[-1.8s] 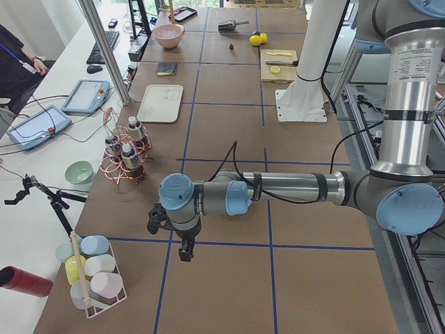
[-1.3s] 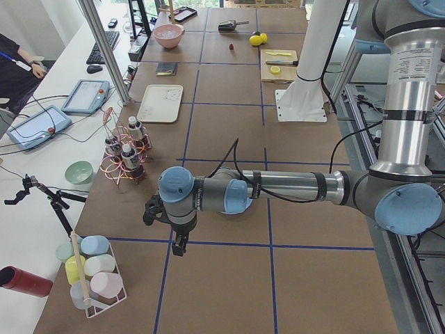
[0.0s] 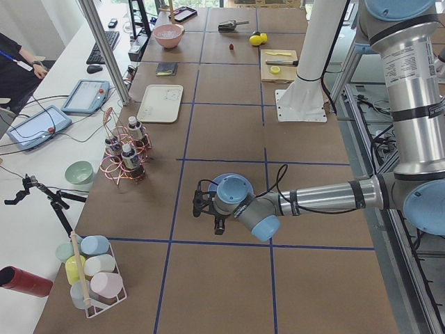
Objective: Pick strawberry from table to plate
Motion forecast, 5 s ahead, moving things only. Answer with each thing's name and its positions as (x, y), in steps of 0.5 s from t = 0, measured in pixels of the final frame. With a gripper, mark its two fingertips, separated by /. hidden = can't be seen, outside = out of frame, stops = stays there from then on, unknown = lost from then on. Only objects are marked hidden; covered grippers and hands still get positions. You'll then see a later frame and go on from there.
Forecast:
blue plate: (231, 193) (231, 193) (231, 193) (231, 193) (231, 193) (231, 193) (230, 191) (224, 176) (218, 161) (212, 144) (200, 107)
robot's left gripper: (216, 228)/(218, 206) (225, 224)/(224, 203) (227, 223)/(226, 205) (228, 221)/(227, 204) (227, 220)/(226, 205) (228, 218)/(227, 206) (228, 217)/(228, 206) (227, 210)/(227, 208) (230, 196)/(230, 195) (212, 166)/(212, 165) (208, 125)/(207, 124)

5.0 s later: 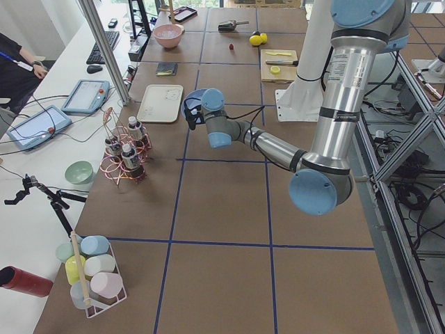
blue plate: (199, 104) (211, 102) (223, 100) stops
red strawberry: (232, 47) (232, 47) (232, 47) hidden hidden hidden hidden hidden hidden hidden (218, 45)
robot's left gripper: (208, 124)/(208, 123) (222, 107)/(221, 107) (232, 112)/(231, 111) (233, 115)/(231, 108) (223, 112)/(219, 98) (214, 109)/(210, 94) (213, 109)/(210, 94) (213, 109)/(210, 94) (213, 110)/(209, 95) (213, 111)/(209, 96) (207, 116)/(205, 102)
robot's right gripper: outside outside (222, 2)/outside (221, 9)/(222, 6) (224, 24)/(225, 20) (227, 37)/(227, 32) (229, 44)/(229, 38) (231, 47)/(230, 42) (230, 48)/(230, 45) (229, 46)/(228, 44) (220, 45)/(220, 43)

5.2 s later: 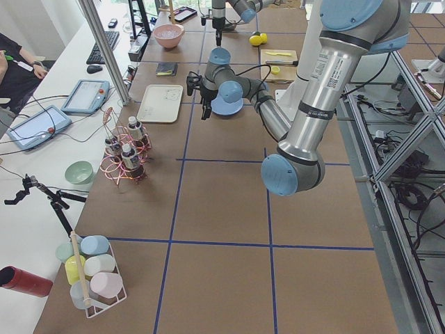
red strawberry: (218, 45) hidden hidden hidden hidden hidden hidden (225, 104) stops
robot's left gripper: (203, 120)/(203, 105) (193, 137)/(197, 124) (184, 152)/(190, 138) (183, 153)/(190, 139) (183, 153)/(190, 140) (183, 154)/(189, 141) (179, 167)/(187, 152) (174, 212)/(186, 193) (179, 239)/(190, 217) (183, 242)/(194, 220) (193, 252)/(202, 229)
robot's right gripper: (219, 51)/(219, 48) (220, 74)/(220, 71) (223, 96)/(223, 92) (224, 105)/(224, 101) (224, 106)/(224, 102) (222, 101)/(222, 92) (218, 68)/(216, 58) (213, 33)/(209, 25) (217, 9)/(214, 3) (222, 0)/outside (220, 0)/outside

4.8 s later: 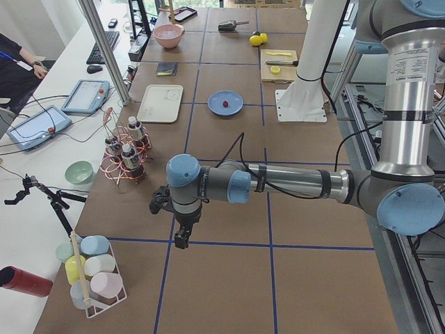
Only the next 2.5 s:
robot's left gripper: (185, 245)/(196, 222) (197, 255)/(205, 231) (200, 258)/(206, 233) (204, 256)/(209, 230) stops

